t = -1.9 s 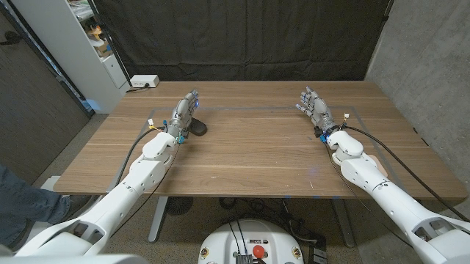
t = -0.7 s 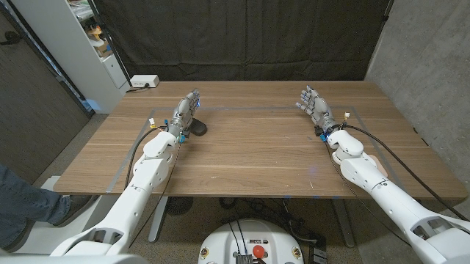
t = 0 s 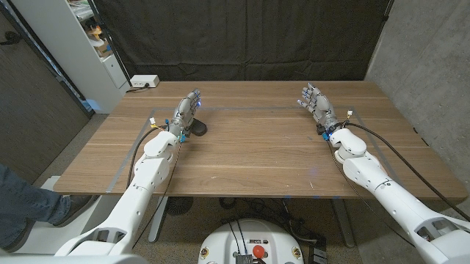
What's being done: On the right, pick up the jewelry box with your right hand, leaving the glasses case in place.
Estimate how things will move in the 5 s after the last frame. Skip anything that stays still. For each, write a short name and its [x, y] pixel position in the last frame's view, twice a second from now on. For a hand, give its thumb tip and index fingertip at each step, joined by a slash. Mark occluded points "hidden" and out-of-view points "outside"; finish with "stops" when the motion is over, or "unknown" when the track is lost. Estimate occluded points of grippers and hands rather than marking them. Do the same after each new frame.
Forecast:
right robot hand: [298, 100]/[309, 84] [299, 100]/[311, 83] [300, 99]/[312, 82] [302, 97]/[314, 81] [305, 96]/[317, 80] [308, 95]/[321, 79] [313, 95]/[325, 79] [317, 95]/[329, 78] [319, 95]/[331, 78] [321, 95]/[334, 79] [325, 95]/[336, 80]

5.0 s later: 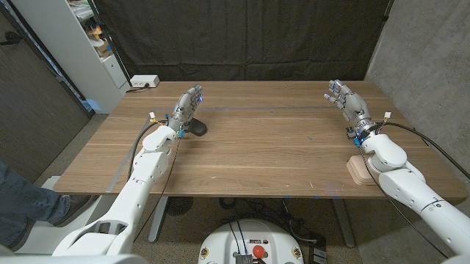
left robot hand: [198, 96]/[199, 85] [199, 95]/[200, 84] [200, 96]/[201, 84] [201, 96]/[202, 85] [202, 97]/[203, 86] [203, 96]/[204, 86] [203, 96]/[204, 86] [205, 96]/[206, 85] stops
right robot hand: [325, 95]/[336, 80] [328, 96]/[338, 82] [331, 97]/[340, 83] [336, 99]/[343, 85] [339, 101]/[346, 87] [342, 102]/[349, 89] [345, 104]/[352, 90] [350, 103]/[358, 89] [354, 104]/[362, 91] [358, 107]/[365, 93] [360, 108]/[367, 94]

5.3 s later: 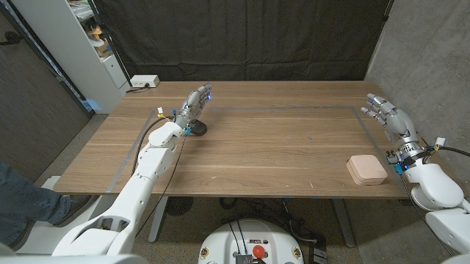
right robot hand: [361, 109]/[368, 95] [362, 111]/[369, 96] [364, 112]/[370, 98] [367, 114]/[373, 100] [369, 115]/[375, 102] [371, 117]/[376, 104] [372, 119]/[377, 106] [373, 120]/[377, 108] [372, 123]/[376, 110] [371, 124]/[374, 112] [368, 127]/[372, 114]

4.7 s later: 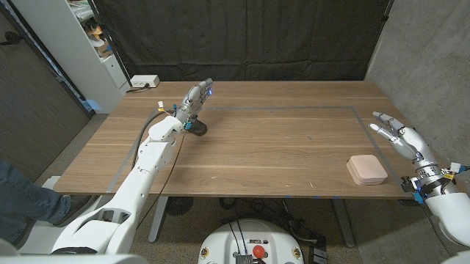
right robot hand: [370, 125]/[374, 113] [366, 129]/[371, 115] [363, 132]/[368, 116] [357, 136]/[364, 117] [353, 140]/[360, 119] [351, 144]/[358, 121] [349, 148]/[356, 124] [349, 151]/[355, 126] [350, 154]/[355, 128] [350, 159]/[355, 131] [349, 162]/[355, 132]

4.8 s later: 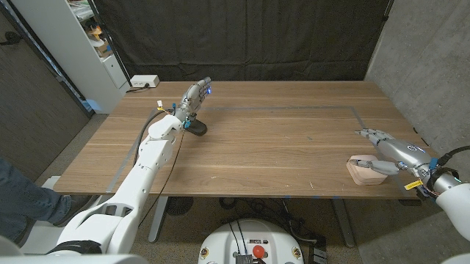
right robot hand: [350, 161]/[355, 132] [348, 164]/[354, 133] [347, 167]/[353, 135] [347, 170]/[352, 138] [349, 173]/[353, 142] [350, 175]/[354, 144] [351, 176]/[355, 146] [351, 176]/[356, 147] [352, 178]/[356, 150] [352, 181]/[355, 153] [352, 181]/[353, 154]

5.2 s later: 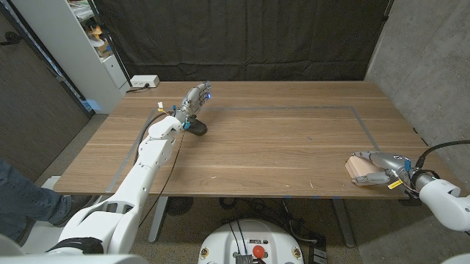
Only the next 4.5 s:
pink jewelry box: [365, 170] [365, 170] [366, 169] [366, 163] [365, 157] [365, 150] [365, 144] [366, 137] [366, 130] [367, 126]
right robot hand: [352, 180]/[351, 154] [350, 179]/[350, 155] [351, 173]/[350, 153] [351, 167]/[350, 147] [351, 161]/[350, 140] [350, 156]/[350, 134] [350, 150]/[350, 127] [351, 142]/[350, 120] [352, 136]/[351, 113] [352, 132]/[352, 108]

